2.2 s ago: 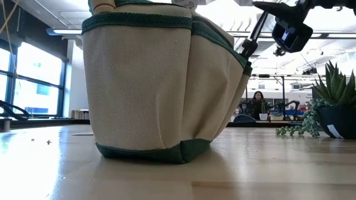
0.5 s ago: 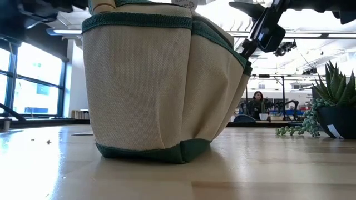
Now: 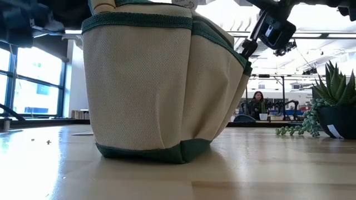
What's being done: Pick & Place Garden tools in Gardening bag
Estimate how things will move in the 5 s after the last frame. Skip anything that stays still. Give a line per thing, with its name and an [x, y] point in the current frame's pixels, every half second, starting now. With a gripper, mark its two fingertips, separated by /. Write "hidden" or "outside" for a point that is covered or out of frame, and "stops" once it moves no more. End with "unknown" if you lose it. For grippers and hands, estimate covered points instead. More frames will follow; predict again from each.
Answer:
robot's left gripper: outside outside outside [137, 14]/[132, 10] [136, 22]/[130, 17] [148, 35]/[131, 16] [149, 8]/outside [140, 11]/outside [122, 43]/[129, 32] [121, 82]/[129, 75] [123, 95]/[131, 90]
robot's right gripper: outside outside outside outside outside outside/[243, 3] outside/[246, 4] outside/[249, 4] outside/[249, 6] outside/[252, 14] outside/[254, 15]

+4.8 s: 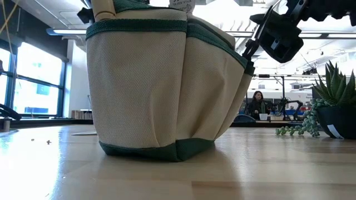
narrow trowel with wooden handle: [122, 132] [122, 132] [122, 132] [122, 132] [122, 132] [122, 132] [122, 132] [113, 125] [106, 120] hidden hidden
robot's left gripper: [122, 92]/[130, 87] [126, 96]/[135, 90] [126, 96]/[136, 90] [124, 101]/[131, 96] [124, 105]/[131, 100] [120, 124]/[127, 124] [120, 124]/[125, 125] [118, 125]/[119, 125] [101, 111]/[102, 111] [90, 88]/[91, 88] [105, 34]/[106, 33]
robot's right gripper: outside/[252, 16] outside/[259, 22] outside/[266, 18] outside/[256, 11] outside outside outside outside outside outside outside

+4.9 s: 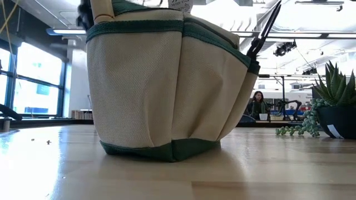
robot's left gripper: [101, 45]/[102, 44] outside outside outside outside outside outside outside outside outside outside

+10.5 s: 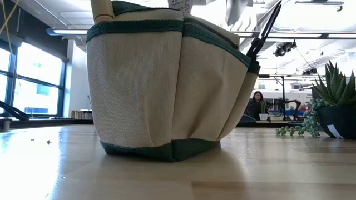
beige canvas gardening bag with green trim: [166, 82] [164, 81] [167, 84] [163, 87] [161, 88] [162, 88] [163, 88] [170, 87] [177, 87] stops
wide trowel with wooden handle: hidden hidden [117, 77] [111, 78] [109, 77] [110, 77] [110, 77] [115, 75] [122, 74] stops
narrow trowel with wooden handle: [238, 0] [236, 7] [229, 16] [218, 22] [219, 18] [216, 26] [213, 37] [218, 49] [224, 55] stops
robot's right gripper: outside outside outside outside outside outside outside/[195, 3] [199, 16]/[200, 20] [205, 22]/[206, 26] [205, 21]/[205, 25] [202, 27]/[201, 31]

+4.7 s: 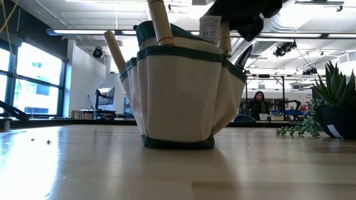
narrow trowel with wooden handle: [224, 57] [225, 57] [227, 58] [229, 58] [231, 59] stops
robot's right gripper: [204, 24]/[204, 27] [202, 28]/[202, 32] [203, 28]/[202, 32] [200, 24]/[200, 34] [195, 17]/[197, 37] outside/[188, 16] outside outside outside outside outside

